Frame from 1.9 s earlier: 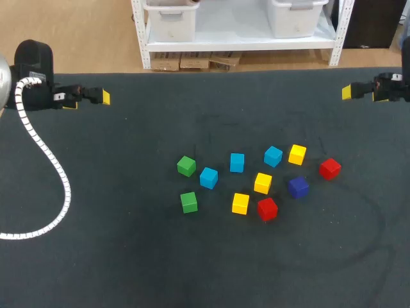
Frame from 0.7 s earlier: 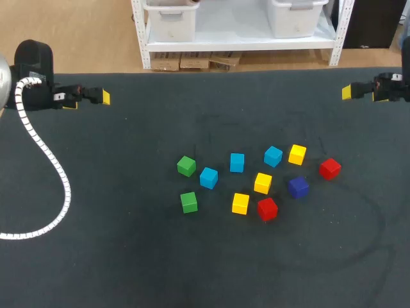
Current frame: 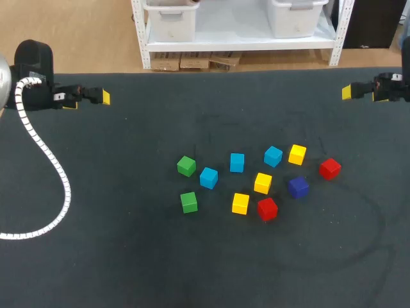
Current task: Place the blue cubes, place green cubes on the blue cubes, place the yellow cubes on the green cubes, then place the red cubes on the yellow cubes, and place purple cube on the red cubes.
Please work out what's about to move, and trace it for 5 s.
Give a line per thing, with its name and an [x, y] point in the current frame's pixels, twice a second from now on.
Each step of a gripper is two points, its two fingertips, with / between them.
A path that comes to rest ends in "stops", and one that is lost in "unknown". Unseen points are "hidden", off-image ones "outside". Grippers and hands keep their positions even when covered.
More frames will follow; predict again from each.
light blue cube: [273, 157] [273, 157] [273, 157] [273, 157] [273, 157] [273, 157] [273, 157] [275, 153] [275, 147] [263, 138] [261, 137]
robot's right gripper: [345, 96]/[374, 98] [345, 96]/[374, 98] [345, 96]/[374, 98] [338, 99]/[366, 97] [307, 140]/[331, 120] [283, 163]/[296, 133] [264, 155]/[280, 131] [268, 157]/[280, 141] [268, 149]/[272, 141] [254, 142]/[254, 133] [256, 138]/[254, 129]

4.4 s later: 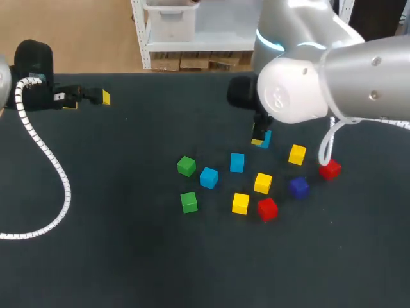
light blue cube: [237, 163] [237, 163] [237, 163] [237, 163] [237, 163] [237, 163] [237, 163] [237, 163] [238, 160] [241, 138] [238, 134]
robot's right gripper: [257, 143]/[258, 134] [255, 139]/[253, 130] [256, 138]/[253, 129] [256, 144]/[252, 120] [263, 128]/[267, 104] [255, 158]/[253, 134] [243, 181]/[242, 153] [238, 175]/[238, 156] [239, 164]/[239, 153] [244, 137]/[242, 127] [239, 138]/[238, 128]

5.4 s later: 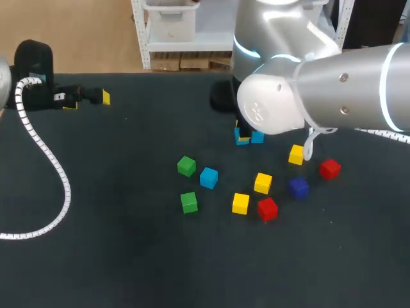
robot's right gripper: [243, 139]/[241, 129] [242, 139]/[241, 129] [241, 136]/[241, 127] [241, 137]/[241, 127] [241, 143]/[241, 123] [241, 130]/[243, 102] [264, 93]/[276, 68] [305, 57]/[327, 42] [323, 65]/[346, 51] [326, 73]/[351, 60] [326, 73]/[351, 60]

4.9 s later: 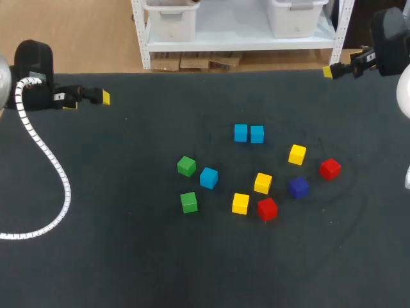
light blue cube: [209, 178] [209, 178] [209, 178] [209, 178] [209, 178] [209, 178] [209, 178] [209, 178] [205, 170] [207, 144] [216, 133]
robot's left gripper: [76, 105]/[106, 101] [97, 104]/[127, 107] [155, 115]/[182, 135] [186, 132]/[198, 162] [198, 152]/[191, 185] [212, 158]/[196, 188] [213, 156]/[200, 185] [211, 163]/[201, 186] [206, 167]/[202, 177] [202, 136]/[201, 145] [214, 126]/[213, 135]

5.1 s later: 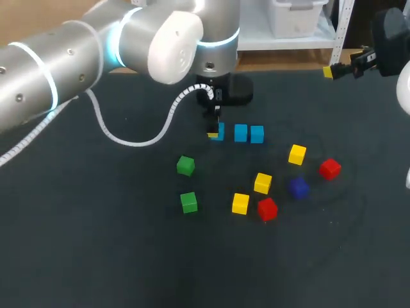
light blue cube: [218, 132] [222, 135] [224, 133] [225, 133] [225, 135] [225, 136] [225, 136] [224, 136] stops
robot's left gripper: [214, 126]/[213, 135] [219, 129]/[218, 138] [221, 128]/[220, 137] [223, 129]/[223, 137] [223, 129]/[223, 137] [219, 119]/[221, 141] [223, 118]/[225, 141] [223, 118]/[225, 137] [223, 123]/[224, 135] [220, 117]/[222, 141] [222, 123]/[223, 135]

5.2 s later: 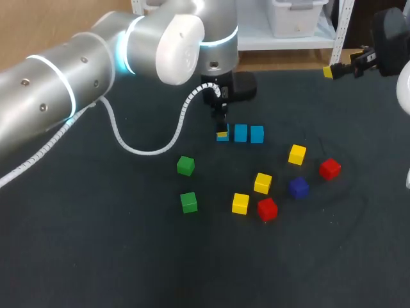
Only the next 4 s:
robot's left gripper: [222, 124]/[223, 134] [225, 124]/[225, 133] [225, 126]/[225, 134] [226, 125]/[226, 134] [227, 124]/[225, 141] [221, 101]/[227, 127] [188, 97]/[203, 121] [163, 112]/[184, 136] [159, 145]/[187, 164]

